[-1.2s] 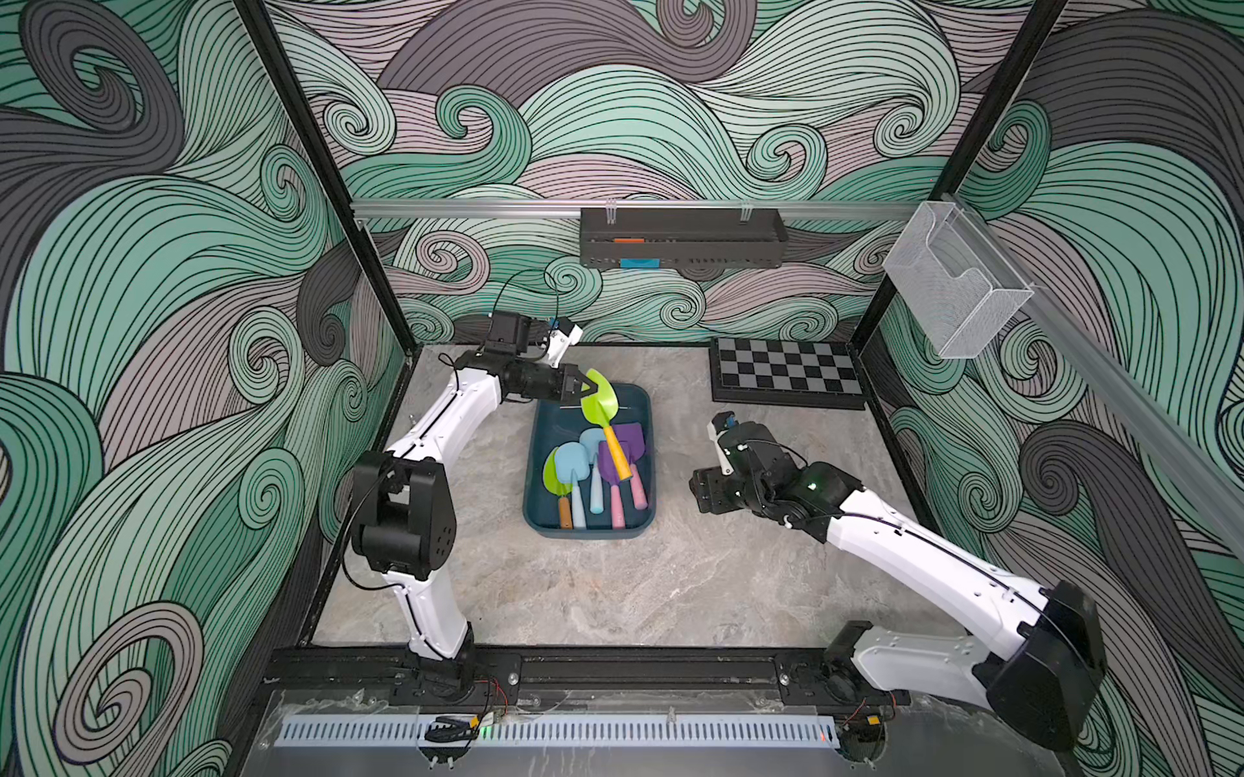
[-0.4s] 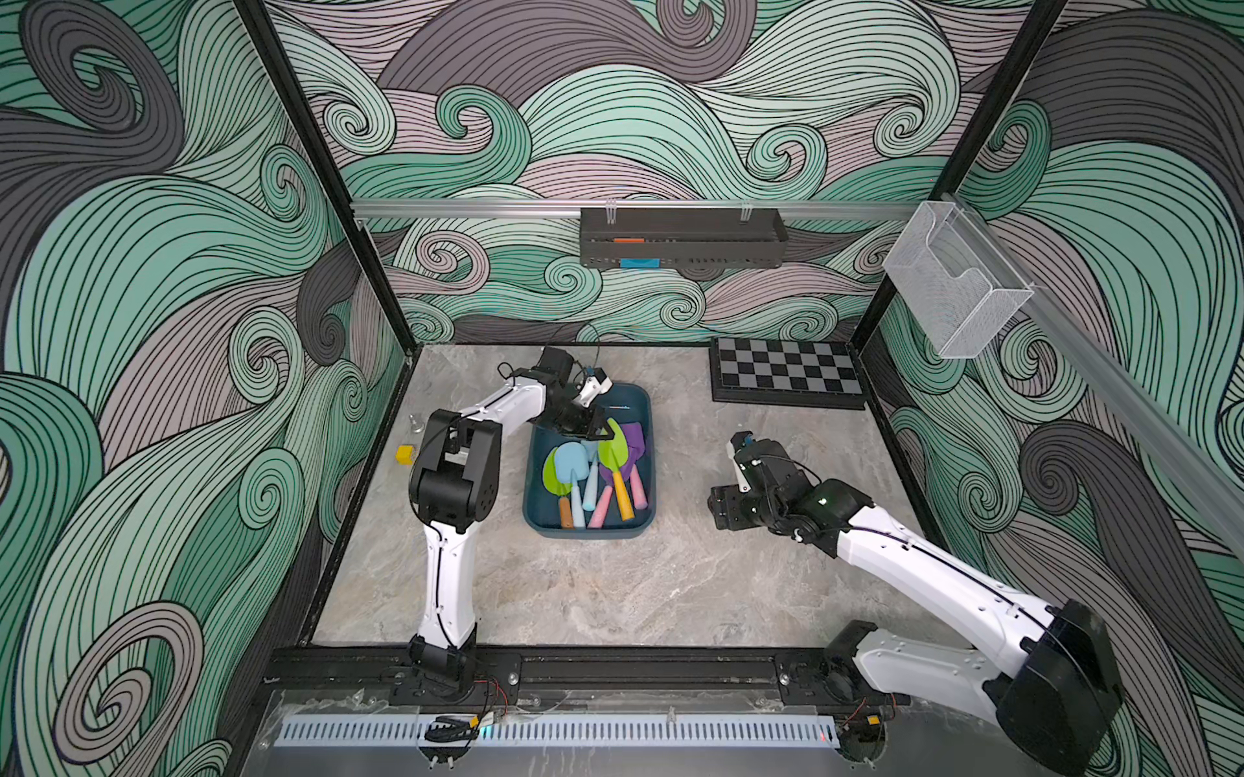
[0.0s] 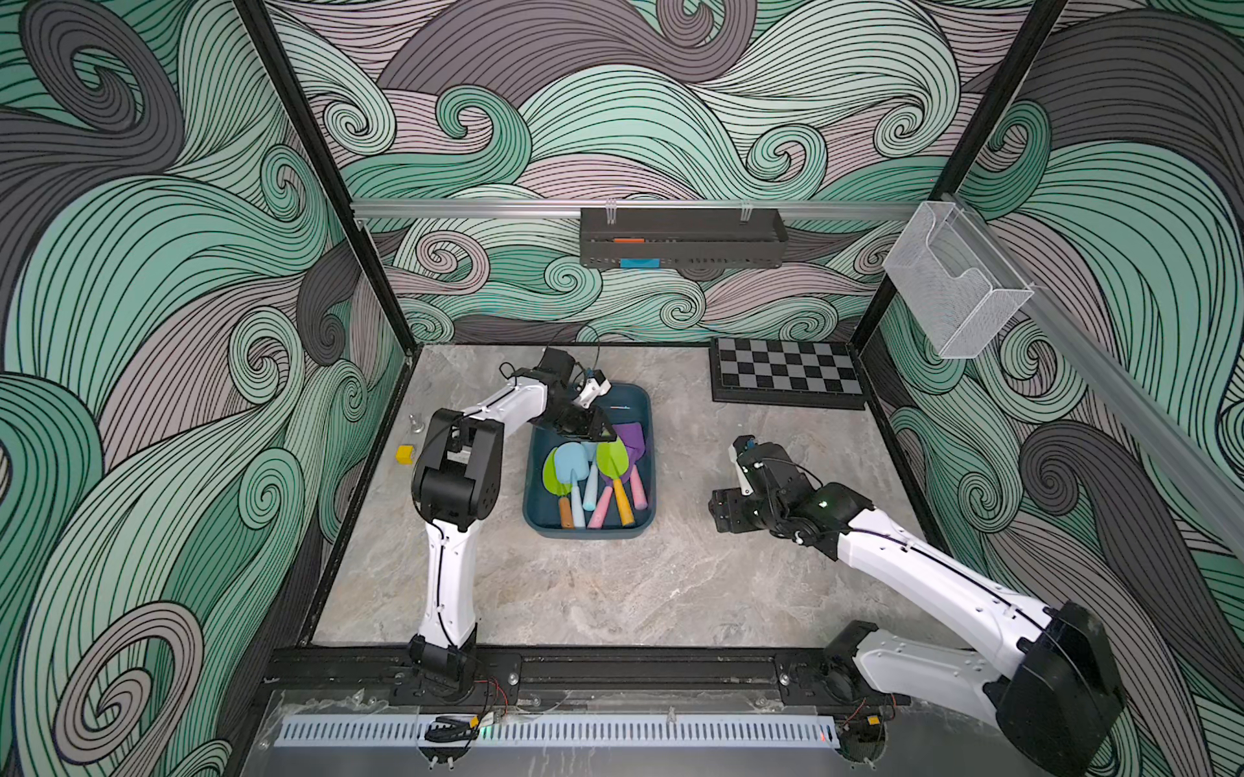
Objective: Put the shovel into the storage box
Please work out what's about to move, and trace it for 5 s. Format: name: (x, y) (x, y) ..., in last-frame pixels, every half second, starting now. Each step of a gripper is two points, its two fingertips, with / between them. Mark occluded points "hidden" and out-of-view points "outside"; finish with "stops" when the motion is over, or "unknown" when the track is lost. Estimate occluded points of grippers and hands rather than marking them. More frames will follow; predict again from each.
robot's left gripper: (606, 438)/(616, 438) (582, 395)/(600, 398) (460, 452)/(488, 445) (443, 461)/(465, 453) (465, 457)/(503, 454) stops
robot's right gripper: (712, 506)/(749, 501) (722, 491)/(762, 490) (755, 458)/(799, 463) (767, 452)/(812, 453) (771, 446)/(814, 448) (760, 445)/(803, 441) (766, 447)/(810, 444) (772, 451)/(817, 449) (773, 450)/(819, 448) (777, 449)/(823, 449) (789, 449)/(811, 449)

